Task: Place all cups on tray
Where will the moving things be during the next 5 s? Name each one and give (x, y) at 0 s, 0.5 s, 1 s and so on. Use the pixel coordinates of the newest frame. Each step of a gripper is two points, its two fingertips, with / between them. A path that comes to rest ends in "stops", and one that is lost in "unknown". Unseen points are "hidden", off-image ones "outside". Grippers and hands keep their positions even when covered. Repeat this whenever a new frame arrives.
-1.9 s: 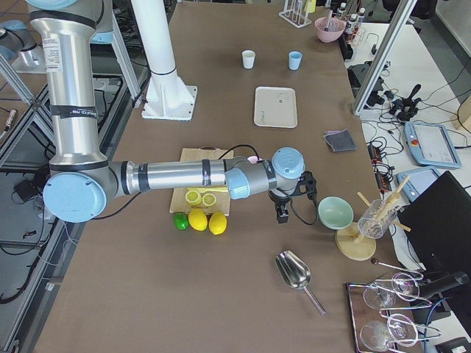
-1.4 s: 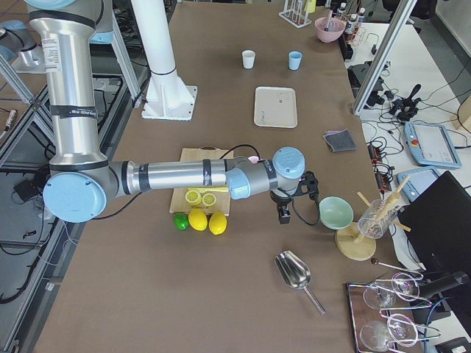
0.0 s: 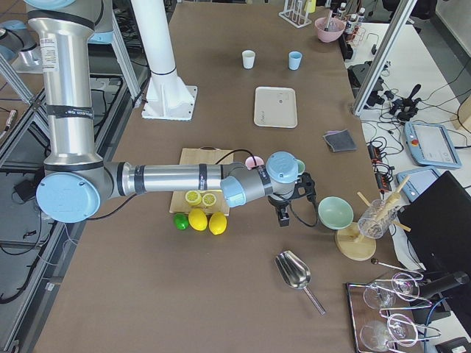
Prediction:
pink cup: (254, 168) hidden hidden (254, 168) (254, 168) (256, 163) (261, 148) (264, 135) (265, 126) (266, 116) (267, 110)
robot's left gripper: outside outside outside outside outside outside (266, 1)/(265, 6) (256, 19)/(256, 25) (252, 38)/(251, 44) (249, 48)/(248, 51) (250, 53)/(250, 53)
robot's right gripper: (276, 197)/(281, 220) (274, 195)/(281, 218) (269, 174)/(275, 195) (258, 158)/(262, 176) (256, 162)/(260, 178) (254, 167)/(257, 178) (260, 160)/(260, 161) (267, 125)/(268, 125) (267, 111)/(267, 111) (267, 109)/(268, 112) (272, 100)/(273, 112)

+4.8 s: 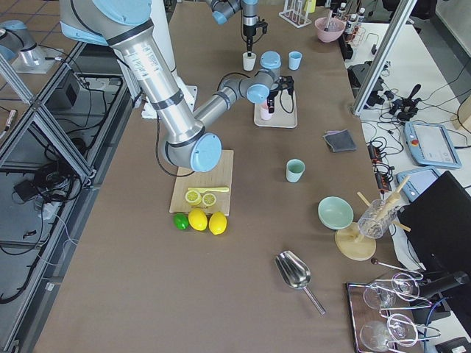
green cup: (295, 171) (295, 171) (295, 171) (295, 171) (295, 171) (295, 171) (294, 153) (293, 130) (291, 113) (288, 114) (286, 114)
cream cup: (249, 61) (259, 70) (271, 84) (272, 90) (272, 90) (272, 90) hidden hidden hidden hidden hidden
robot's left gripper: (248, 51)/(248, 51) (258, 61)/(258, 61) (270, 76)/(270, 76) (273, 80)/(273, 83) (275, 74)/(277, 82) (283, 62)/(284, 70) (290, 43)/(289, 51) (290, 42)/(290, 51) (294, 40)/(294, 48) (295, 45)/(295, 52) (295, 54)/(295, 55)
robot's right gripper: (269, 103)/(270, 111) (280, 101)/(281, 117) (290, 127)/(293, 144) (296, 149)/(299, 166) (296, 164)/(299, 181) (296, 173)/(298, 183) (296, 170)/(296, 170) (301, 134)/(301, 135) (289, 114)/(289, 115) (285, 115)/(285, 117) (294, 107)/(294, 121)

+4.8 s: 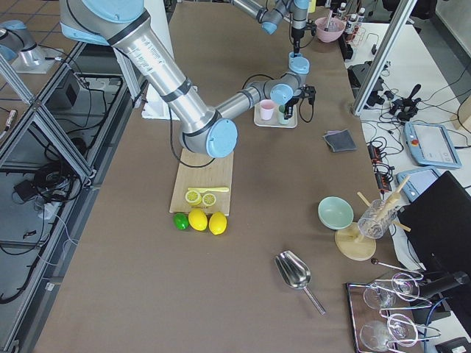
blue cup: (295, 61) (294, 73) (293, 86) (290, 90) stops
robot's left gripper: (293, 52)/(294, 55) (299, 59)/(299, 59) (293, 76)/(293, 76) (294, 77)/(295, 81) (297, 42)/(297, 49) (294, 5)/(291, 12) outside outside outside outside outside
robot's right gripper: (290, 109)/(291, 118) (297, 116)/(298, 133) (298, 132)/(300, 149) (297, 136)/(298, 153) (301, 141)/(302, 159) (301, 167)/(305, 187) (294, 189)/(298, 210) (290, 200)/(291, 223) (283, 207)/(284, 231) stops

